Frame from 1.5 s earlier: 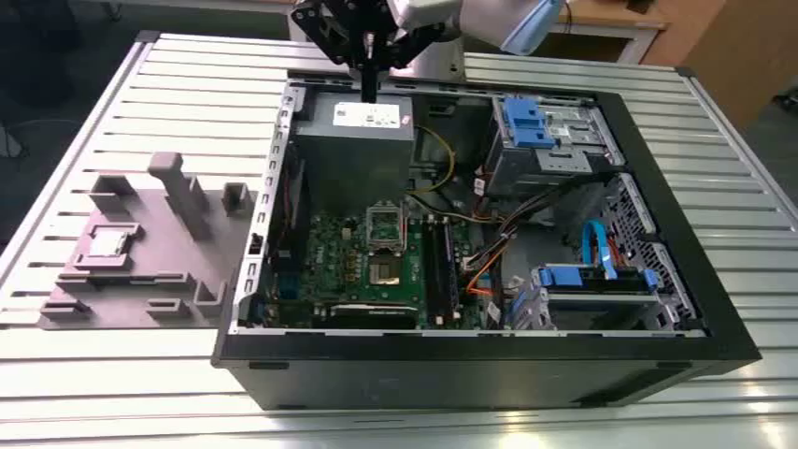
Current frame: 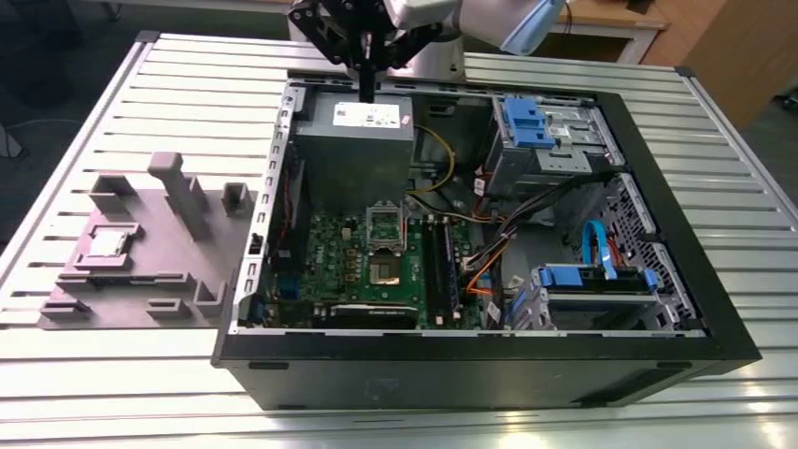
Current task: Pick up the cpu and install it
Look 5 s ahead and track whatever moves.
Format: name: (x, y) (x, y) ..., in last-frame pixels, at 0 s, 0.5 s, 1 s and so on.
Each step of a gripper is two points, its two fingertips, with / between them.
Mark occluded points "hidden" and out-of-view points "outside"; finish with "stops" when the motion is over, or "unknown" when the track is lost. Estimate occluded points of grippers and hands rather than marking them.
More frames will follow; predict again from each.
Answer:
gripper: (369, 104)/(369, 104) (362, 104)/(361, 104) (349, 104)/(349, 104) (336, 105)/(336, 105) (323, 107)/(323, 107) (309, 110)/(309, 110) (294, 112)/(293, 112) (277, 114)/(277, 114) (265, 114)/(264, 114) (252, 115)/(251, 115) (241, 115)/(241, 115)

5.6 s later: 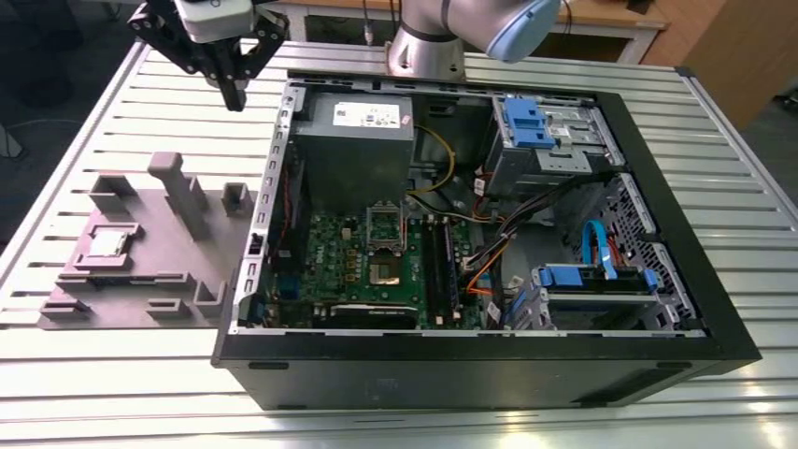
gripper: (239, 115)/(239, 115) (239, 115)/(239, 115) (237, 116)/(237, 116) (230, 116)/(229, 116) (219, 117)/(219, 117) (210, 118)/(209, 118) (202, 119)/(202, 119) (193, 120)/(193, 120) (183, 122)/(183, 122) (172, 123)/(172, 123) (162, 124)/(162, 124)

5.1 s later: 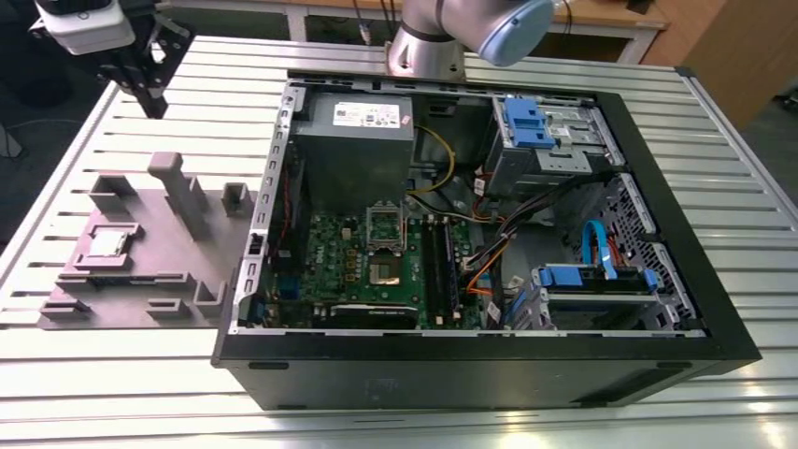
gripper: (160, 125)/(160, 125) (151, 125)/(151, 125) (142, 127)/(141, 127) (131, 128)/(131, 128) (130, 128)/(129, 128) (128, 130)/(128, 130) (124, 136)/(124, 136) (120, 143)/(120, 143) (114, 151)/(114, 151) (110, 157)/(110, 157) (107, 162)/(107, 162)

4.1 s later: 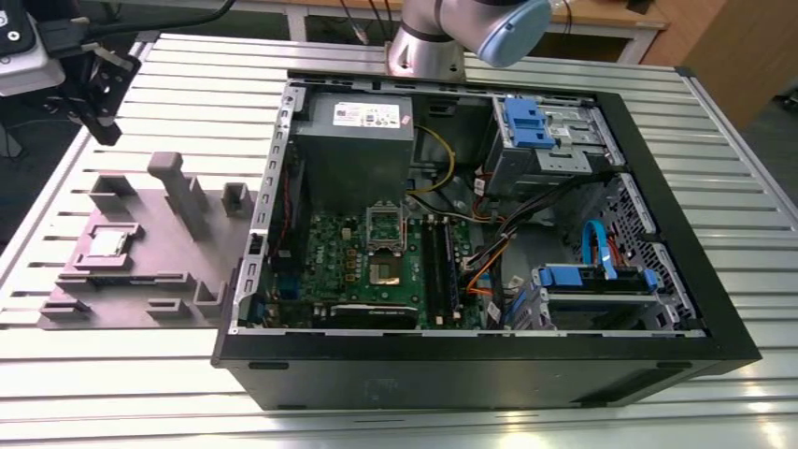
gripper: (114, 152)/(113, 152) (109, 158)/(109, 158) (106, 163)/(105, 163) (103, 171)/(103, 171) (101, 178)/(100, 178) (97, 186)/(96, 186) (93, 192)/(93, 192) (91, 198)/(91, 198) (91, 205)/(91, 205) stops

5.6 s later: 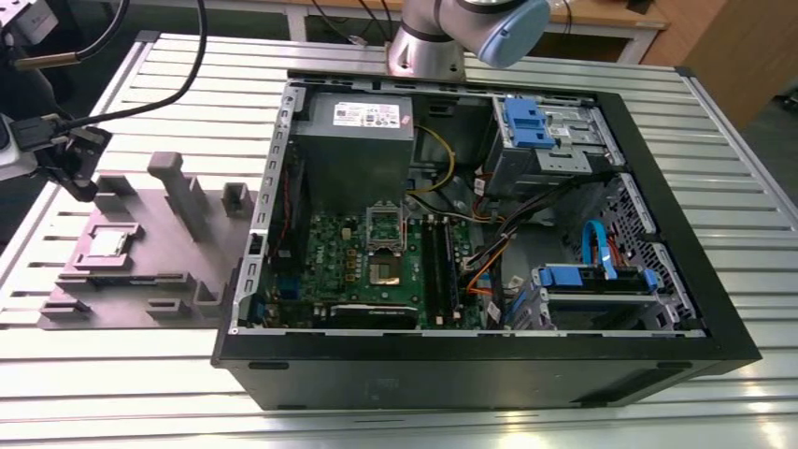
gripper: (92, 210)/(92, 210) (90, 212)/(90, 212) (91, 216)/(91, 216) (93, 221)/(93, 221) (95, 226)/(94, 226) (97, 231)/(97, 231) (99, 236)/(99, 236) (101, 241)/(100, 241) (102, 246)/(101, 246) stops

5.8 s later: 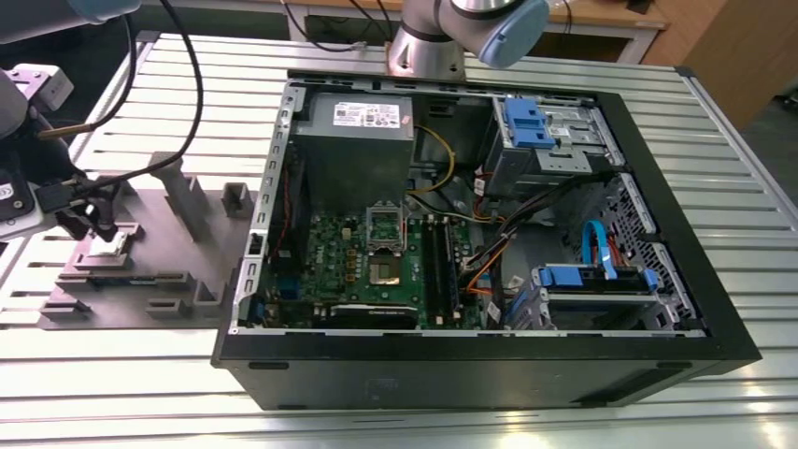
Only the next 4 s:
gripper: (114, 249)/(91, 248) (120, 249)/(84, 247) (124, 249)/(82, 248) (127, 253)/(86, 252) (129, 255)/(89, 255) stops

